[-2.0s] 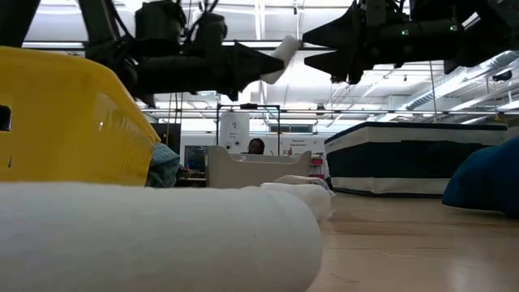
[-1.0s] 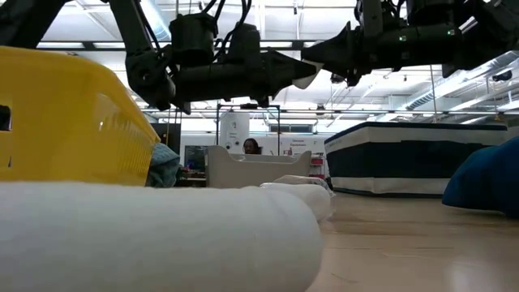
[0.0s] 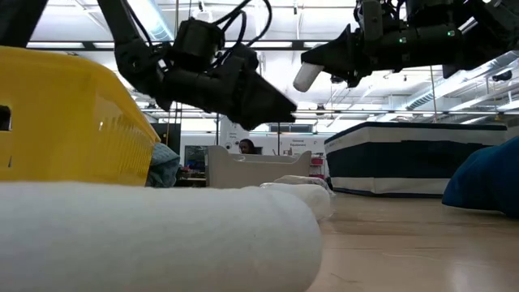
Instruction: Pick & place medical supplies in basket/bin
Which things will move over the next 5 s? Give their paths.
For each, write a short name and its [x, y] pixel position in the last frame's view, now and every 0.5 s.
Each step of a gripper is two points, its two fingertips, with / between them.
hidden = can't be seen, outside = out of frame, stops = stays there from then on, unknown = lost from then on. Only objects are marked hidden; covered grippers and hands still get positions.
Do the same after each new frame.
small white gauze roll: [311, 71] [317, 91] hidden hidden hidden hidden hidden hidden hidden hidden hidden
robot's left gripper: [293, 118]/[293, 108] [251, 117]/[248, 116] [243, 104]/[241, 106] [243, 103]/[242, 105] [244, 103]/[242, 104] [244, 103]/[242, 104] [244, 103]/[242, 104] [244, 103]/[242, 103] [245, 103]/[242, 102] [242, 105]/[243, 113] [232, 111]/[237, 121]
robot's right gripper: [301, 58]/[301, 60] [304, 81]/[305, 82] [334, 95]/[337, 94] [362, 123]/[364, 122] [370, 150]/[374, 150] [358, 143]/[370, 141] [352, 135]/[365, 133] [346, 110]/[358, 110] [355, 129]/[366, 129] [363, 140]/[371, 140] [376, 157]/[381, 158]

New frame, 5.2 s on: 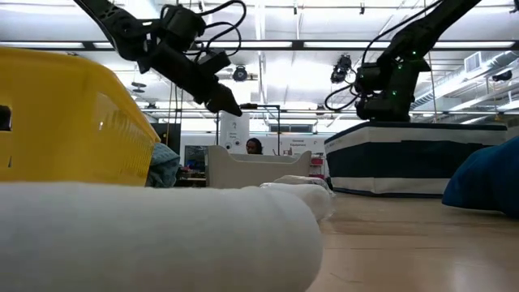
small white gauze roll: hidden hidden hidden hidden hidden hidden [324, 54] [311, 60] [303, 83] [306, 89] [298, 91]
robot's left gripper: [231, 105]/[240, 113] [225, 105]/[238, 107] [231, 105]/[243, 107] [233, 106]/[244, 107] [234, 106]/[246, 106] [237, 104]/[248, 103] [260, 74]/[264, 60] [264, 68]/[264, 52] [248, 85]/[253, 78] [219, 95]/[228, 90] [216, 101]/[225, 97]
robot's right gripper: [378, 155]/[384, 159] [374, 154]/[381, 159] [374, 164]/[369, 163] [383, 186]/[375, 184] [382, 189]/[381, 188] [380, 159]/[380, 159] [337, 83]/[338, 83] [310, 59]/[310, 60] [301, 91]/[301, 91] [302, 89]/[302, 90] [299, 101]/[299, 102]

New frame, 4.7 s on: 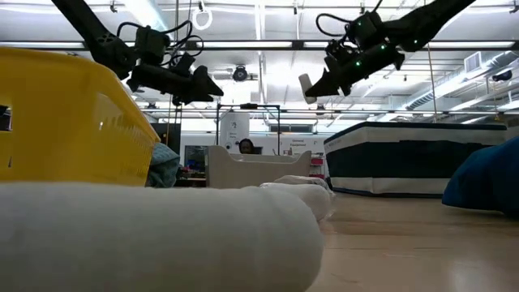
small white gauze roll: [307, 88] [291, 93] [274, 68] [255, 57] [252, 46] [251, 40] [251, 43] [251, 50] [251, 56] [194, 44] [143, 47]
robot's left gripper: [213, 98]/[223, 92] [223, 103]/[230, 97] [232, 98]/[235, 87] [240, 86]/[231, 67] [243, 58]/[231, 38] [259, 48]/[251, 28] [257, 37]/[255, 32] [257, 40]/[256, 38] [256, 47]/[254, 45] [202, 17]/[195, 12] [155, 58]/[145, 51]
robot's right gripper: [305, 94]/[306, 95] [289, 99]/[289, 100] [273, 77]/[272, 78] [253, 66]/[253, 67] [248, 53]/[249, 54] [247, 49]/[248, 50] [247, 49]/[248, 50] [248, 52]/[250, 57] [255, 74]/[260, 80] [273, 92]/[270, 99] [278, 99]/[276, 105]

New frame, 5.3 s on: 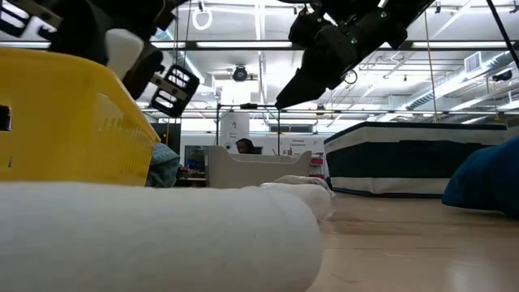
small white gauze roll: [118, 63] [64, 57] [31, 69] [28, 93] hidden hidden hidden hidden hidden hidden hidden
plastic-wrapped white gauze roll: [292, 201] [292, 201] [292, 201] [292, 201] [292, 201] [292, 201] [292, 201] [293, 200] [297, 198] [294, 188] [263, 131]
robot's left gripper: [122, 71]/[109, 64] [71, 42]/[52, 33] [37, 105]/[13, 97] [80, 106]/outside [147, 89]/[76, 65] [240, 27]/[224, 12] [227, 19]/[231, 12] [196, 28]/[199, 20] stops
robot's right gripper: [278, 101]/[276, 106] [279, 103]/[278, 109] [281, 105]/[279, 110] [287, 111]/[285, 116] [294, 101]/[290, 111] [292, 78]/[287, 107] [291, 166]/[295, 183] [284, 157]/[292, 178] [259, 206]/[271, 210] [270, 195]/[271, 195] [235, 131]/[237, 132]

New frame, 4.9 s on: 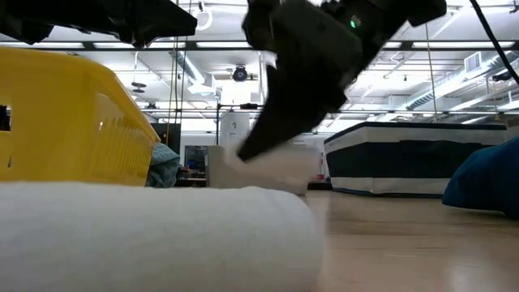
plastic-wrapped white gauze roll: [272, 163] [238, 33] hidden hidden hidden hidden [221, 6] [205, 22] [135, 34] [60, 30] [21, 37]
robot's left gripper: [195, 30]/[197, 22] [197, 17]/[192, 3] outside outside outside outside [238, 2]/outside [223, 46]/[220, 43] [161, 76]/[153, 73] [61, 50]/[42, 41] [2, 82]/outside
robot's right gripper: [246, 157]/[247, 157] outside outside outside outside outside outside outside [276, 44]/[276, 55] [293, 76]/[290, 88] [292, 69]/[288, 84]

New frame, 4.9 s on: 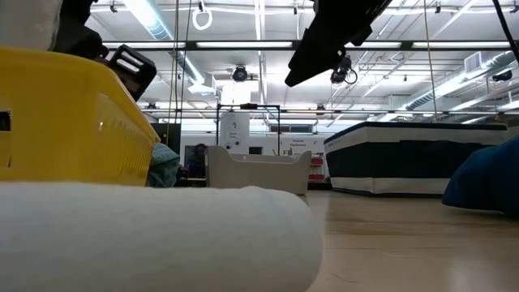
plastic-wrapped white gauze roll: [24, 36] [10, 41] hidden hidden hidden hidden hidden hidden hidden hidden hidden
soft white bandage roll: [158, 242] [158, 242] [158, 242] [158, 242] [158, 242] [158, 242] [168, 240] [183, 236] hidden hidden hidden
robot's left gripper: [15, 83]/outside outside [57, 101]/outside [189, 83]/[151, 69] [220, 70]/[203, 62] [221, 71]/[203, 63] [221, 72]/[204, 64] [221, 72]/[204, 64] [221, 71]/[204, 64] [247, 2]/outside outside
robot's right gripper: [292, 71]/[288, 84] [295, 66]/[290, 82] [305, 17]/[288, 52] [316, 67]/[268, 122] [339, 123]/[266, 170] [309, 127]/[238, 178] [303, 218]/[234, 229] [277, 229]/[274, 230] [312, 4]/[309, 7] outside outside

